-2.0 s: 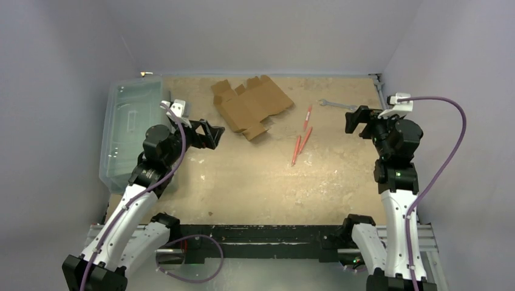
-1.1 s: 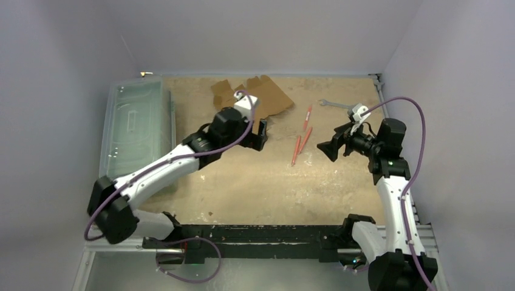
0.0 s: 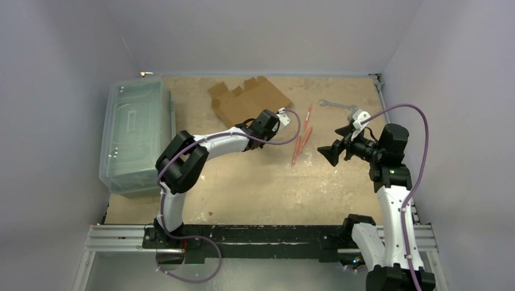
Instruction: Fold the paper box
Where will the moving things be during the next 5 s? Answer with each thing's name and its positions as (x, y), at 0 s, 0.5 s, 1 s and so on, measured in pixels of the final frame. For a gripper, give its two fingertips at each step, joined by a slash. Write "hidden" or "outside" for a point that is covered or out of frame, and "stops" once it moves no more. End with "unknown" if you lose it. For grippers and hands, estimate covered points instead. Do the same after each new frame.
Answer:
brown cardboard box blank: (249, 104) (265, 136) (262, 147) (261, 152) (261, 154) (261, 154) (261, 154) (263, 150) (260, 151) (257, 153) (257, 155)
robot's left gripper: (259, 136)/(260, 137) (273, 164)/(274, 164) (275, 179)/(276, 180) (277, 181)/(278, 182) (271, 172)/(282, 179) (279, 155)/(290, 166) (290, 154)/(298, 164) (292, 155)/(293, 155) (285, 152)/(286, 152) (286, 154)/(290, 158) (249, 128)/(262, 132)

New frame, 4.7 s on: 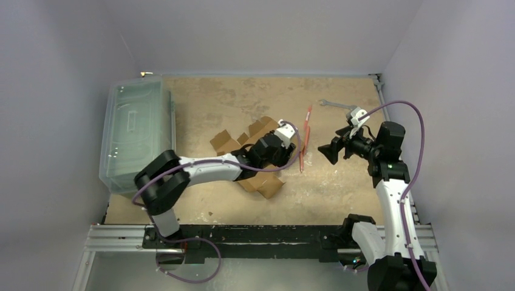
robot's left gripper: (280, 148)/(290, 155) (238, 140)/(252, 142) (226, 160)/(239, 156) (219, 169)/(234, 161) (217, 174)/(231, 167) (221, 169)/(234, 163) (223, 168)/(236, 163) (223, 169)/(236, 164) (223, 171)/(235, 165) (225, 169)/(234, 165) (227, 160)/(227, 160)

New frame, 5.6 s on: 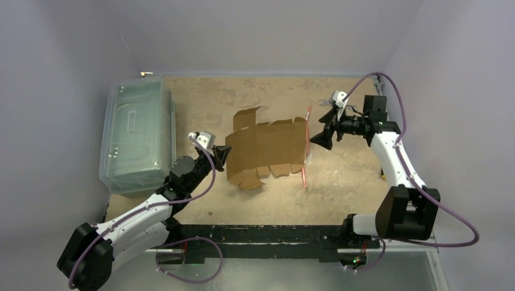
brown cardboard box blank: (264, 148) (265, 148) (264, 149) (264, 148) (266, 150) (267, 151) (267, 152) (266, 152) (267, 149) (273, 133) (275, 139)
red pen: (307, 142) (307, 145) (307, 150) stops
robot's left gripper: (230, 146)/(230, 146) (230, 144)/(231, 144) (229, 147)/(230, 148) (229, 149)/(230, 150) (233, 154)/(233, 154) (233, 153)/(233, 154) (233, 154)/(234, 154) (231, 154)/(232, 154) (230, 154)/(230, 155) (219, 135)/(233, 140) (211, 127)/(228, 129)
robot's right gripper: (310, 139)/(319, 121) (297, 142)/(303, 125) (293, 143)/(298, 132) (295, 132)/(295, 132) (299, 132)/(299, 131) (295, 143)/(297, 136) (293, 142)/(294, 136) (293, 139)/(294, 136) (293, 138)/(293, 137) (301, 127)/(301, 126) (303, 133)/(303, 132)

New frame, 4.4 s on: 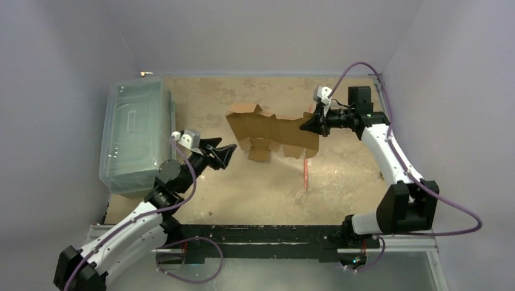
brown cardboard box blank: (273, 133) (275, 138) (276, 140) (277, 141) (277, 143) stops
robot's left gripper: (222, 138)/(235, 144) (214, 129)/(232, 133) (213, 125)/(223, 128) (220, 123)/(227, 123) (226, 120)/(231, 121) (232, 128)/(236, 129) (234, 133)/(238, 133) (235, 135)/(238, 135) (220, 116)/(225, 118) (278, 118)/(278, 118) (268, 124)/(269, 124)
robot's right gripper: (300, 127)/(300, 127) (303, 133)/(303, 133) (304, 133)/(304, 133) (304, 135)/(304, 135) stops

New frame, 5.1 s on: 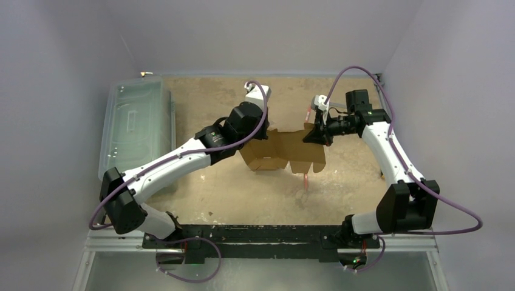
brown cardboard box blank: (278, 146) (279, 146) (280, 146) (281, 146) (281, 146) (281, 148) (280, 145) (273, 134) stops
robot's left gripper: (268, 123)/(269, 124) (269, 129)/(270, 129) (270, 132)/(271, 132) (272, 132)/(272, 132) (255, 135)/(266, 141) (221, 120)/(244, 130) (223, 113)/(241, 121) (220, 145)/(226, 145) (229, 157)/(239, 158) (220, 141)/(239, 145) (228, 140)/(240, 144)
robot's right gripper: (303, 139)/(303, 139) (303, 140)/(303, 139) (303, 140)/(303, 139) (303, 140)/(303, 140) (304, 139)/(304, 139) (305, 142)/(305, 142) (305, 137)/(305, 137) (298, 122)/(298, 122) (296, 125)/(296, 125) stops

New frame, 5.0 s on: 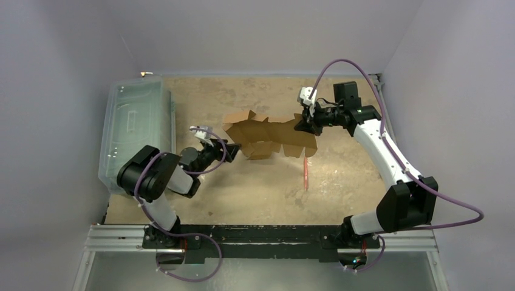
brown cardboard box blank: (270, 135) (270, 137) (264, 134) (262, 133) (266, 137) (274, 130) (278, 132) (277, 144) (274, 141) stops
robot's left gripper: (229, 140)/(241, 144) (239, 135)/(240, 136) (235, 141)/(236, 141) (238, 146)/(239, 146) (240, 148)/(240, 148) (232, 147)/(238, 149) (217, 154)/(222, 153) (224, 147)/(227, 148) (232, 159)/(236, 161) (226, 154)/(236, 158) (220, 156)/(223, 156)
robot's right gripper: (294, 127)/(294, 127) (294, 129)/(294, 129) (292, 135)/(293, 129) (288, 136)/(290, 129) (289, 127)/(289, 127) (298, 124)/(298, 124) (299, 128)/(300, 128) (306, 133)/(306, 133) (297, 135)/(297, 135) stops

